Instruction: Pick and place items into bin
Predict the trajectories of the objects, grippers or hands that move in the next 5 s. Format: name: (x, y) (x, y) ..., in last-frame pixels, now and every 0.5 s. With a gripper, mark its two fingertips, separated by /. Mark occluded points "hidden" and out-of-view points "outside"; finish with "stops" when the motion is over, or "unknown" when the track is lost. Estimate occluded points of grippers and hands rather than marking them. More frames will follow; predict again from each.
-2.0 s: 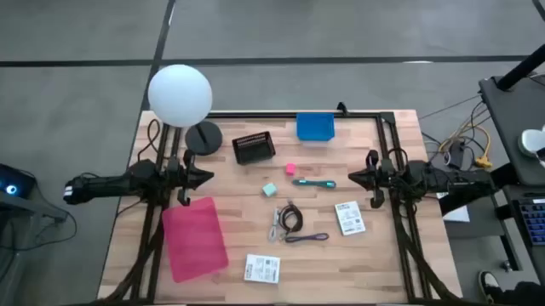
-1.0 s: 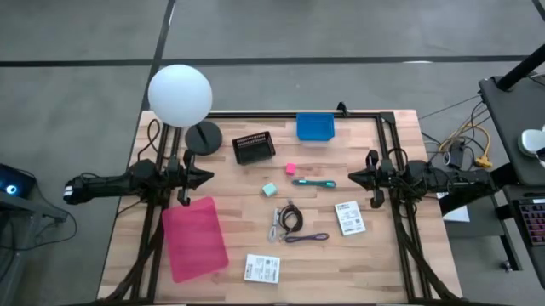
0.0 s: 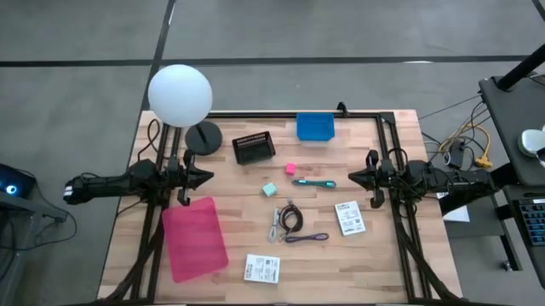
robot's left gripper: (216, 177)/(216, 177) (216, 177)/(216, 177) (216, 177)/(216, 177) (216, 177)/(216, 177) (216, 177)/(216, 177) (216, 177)/(216, 177) (216, 177)/(216, 177) (209, 169)/(209, 169) (206, 157)/(206, 160) (201, 148)/(198, 155) (210, 151)/(208, 158)
robot's right gripper: (347, 176)/(347, 176) (347, 176)/(347, 176) (347, 176)/(347, 176) (347, 176)/(347, 176) (347, 176)/(347, 176) (347, 176)/(347, 176) (348, 174)/(348, 174) (352, 161)/(352, 161) (351, 157)/(351, 156) (353, 151)/(353, 147) (345, 151)/(345, 145)

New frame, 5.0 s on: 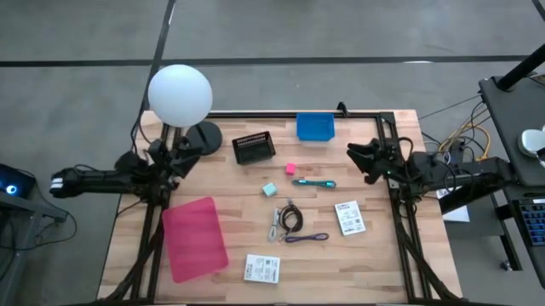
robot's left gripper: (210, 151)/(208, 158) (212, 150)/(210, 157) (223, 151)/(222, 159) (231, 153)/(229, 161) stops
robot's right gripper: (345, 151)/(345, 145) (331, 156)/(334, 149) (322, 168)/(325, 160) (313, 182)/(316, 173) (313, 191)/(316, 182) (316, 190)/(318, 181) (317, 191)/(318, 182) (317, 193)/(318, 184) stops

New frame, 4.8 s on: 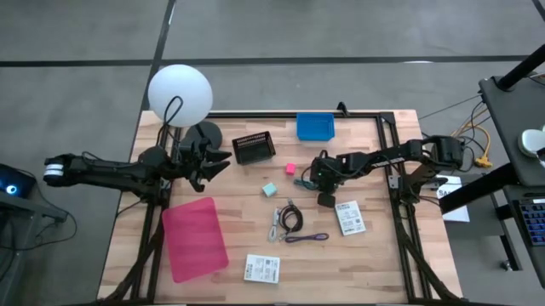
teal bundled cable: (313, 185) (307, 183) (284, 173) (273, 168) (267, 164) (264, 162) (262, 162) stops
robot's left gripper: (232, 154)/(230, 161) (232, 154)/(230, 161) (232, 154)/(230, 161) (232, 154)/(230, 161) (233, 155)/(232, 162) (237, 157)/(236, 164) (237, 156)/(236, 163) (238, 153)/(237, 161) (241, 149)/(239, 157) (253, 148)/(251, 156) (254, 147)/(253, 155)
robot's right gripper: (319, 189)/(319, 188) (312, 186)/(312, 185) (288, 176)/(288, 175) (276, 173)/(276, 172) (271, 170)/(271, 169) (267, 165)/(267, 164) (265, 169)/(265, 168) stops

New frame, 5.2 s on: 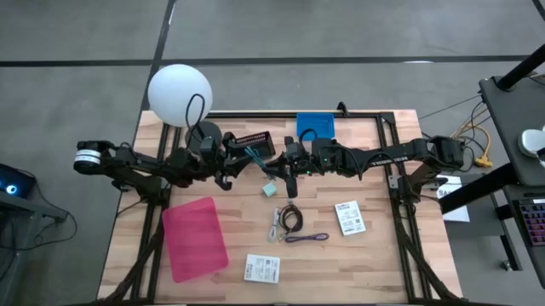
teal bundled cable: (259, 162) (259, 162) (259, 162) (259, 162) (259, 164) (257, 167) (253, 172) (242, 182) (239, 190) (237, 194) (231, 202)
robot's left gripper: (254, 147)/(253, 155) (254, 148)/(253, 154) (253, 152)/(253, 153) (253, 152)/(253, 153) (253, 153)/(252, 153) (251, 156)/(250, 156) (249, 159)/(249, 160) (241, 171)/(241, 171) (242, 176)/(241, 176) (242, 181)/(242, 181) (242, 183)/(242, 183)
robot's right gripper: (262, 169)/(262, 168) (262, 169)/(262, 168) (262, 169)/(262, 168) (262, 172)/(262, 167) (263, 175)/(264, 166) (275, 172)/(276, 163) (290, 166)/(291, 157) (285, 171)/(286, 162) stops

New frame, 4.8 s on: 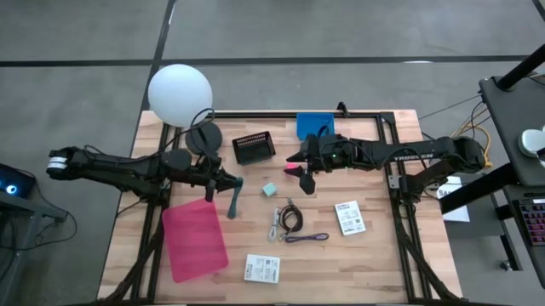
teal bundled cable: (235, 197) (227, 207) (212, 214) (198, 215) (191, 215) (182, 216) (181, 214) (183, 211) (189, 213) stops
robot's left gripper: (242, 182)/(242, 182) (240, 188)/(240, 188) (227, 200)/(227, 200) (212, 201)/(213, 201) (207, 206)/(207, 206) (197, 207)/(198, 207) (203, 203)/(204, 203) (207, 204)/(207, 205) (210, 206)/(210, 207) (208, 210)/(208, 210) (207, 210)/(208, 211)

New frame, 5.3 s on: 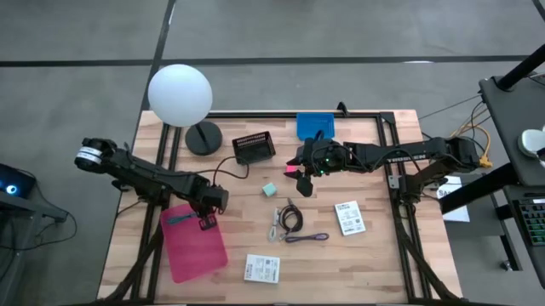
robot's left gripper: (208, 211)/(208, 211) (208, 210)/(209, 213) (206, 217)/(208, 223) (203, 218)/(205, 224) (222, 212)/(224, 218) (254, 202)/(256, 208) (264, 192)/(266, 198) (268, 195)/(272, 206) (269, 185)/(275, 196) stops

